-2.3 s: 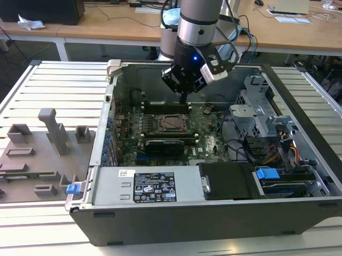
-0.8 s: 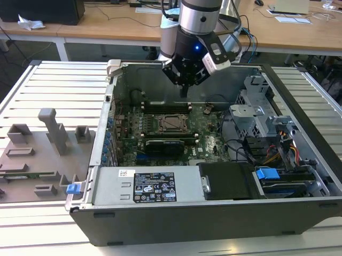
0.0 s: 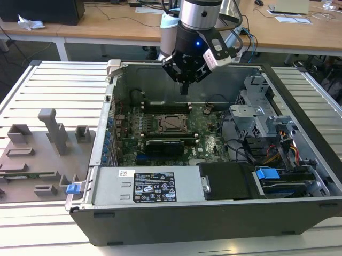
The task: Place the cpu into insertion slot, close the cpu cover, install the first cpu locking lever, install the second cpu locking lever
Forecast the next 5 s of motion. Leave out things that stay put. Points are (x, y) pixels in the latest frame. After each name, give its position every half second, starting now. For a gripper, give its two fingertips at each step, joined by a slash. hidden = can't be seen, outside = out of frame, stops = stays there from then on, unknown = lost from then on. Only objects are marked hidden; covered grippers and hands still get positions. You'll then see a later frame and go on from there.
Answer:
gripper: (184, 94)/(183, 94) (184, 94)/(183, 94) (184, 94)/(183, 94) (182, 94)/(182, 94) (179, 94)/(179, 94) (175, 94)/(175, 94) (173, 94)/(173, 94) (172, 95)/(172, 95) (171, 98)/(171, 98) (171, 99)/(170, 99) (170, 101)/(170, 101)

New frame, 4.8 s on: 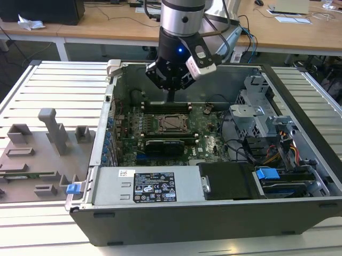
gripper: (170, 101)/(170, 101) (170, 102)/(170, 102) (170, 104)/(170, 104) (170, 107)/(170, 107) (170, 112)/(170, 112) (170, 115)/(170, 115) (170, 118)/(170, 118) (170, 120)/(170, 120) (170, 123)/(169, 123) (170, 122)/(169, 122) (169, 126)/(169, 126)

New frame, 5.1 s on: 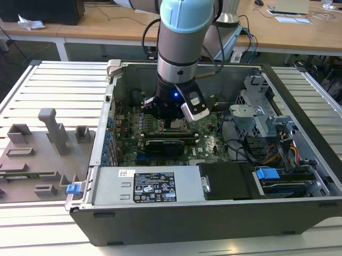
gripper: (168, 127)/(168, 127) (166, 130)/(166, 130) (163, 132)/(163, 132) (161, 133)/(161, 133) (160, 133)/(159, 133) (158, 133)/(158, 133) (158, 131)/(157, 131) (157, 131)/(157, 131) (157, 129)/(157, 129) (162, 125)/(162, 125) (170, 126)/(170, 126)

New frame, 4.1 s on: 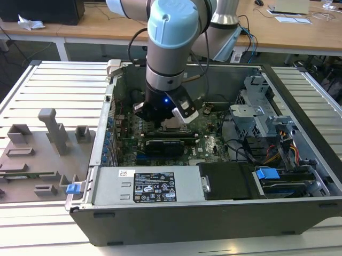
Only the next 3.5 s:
gripper: (157, 127)/(157, 127) (163, 125)/(163, 125) (172, 126)/(172, 126) (173, 126)/(173, 126) (174, 120)/(173, 120) (174, 115)/(174, 115) (175, 110)/(174, 110) (175, 104)/(175, 104)

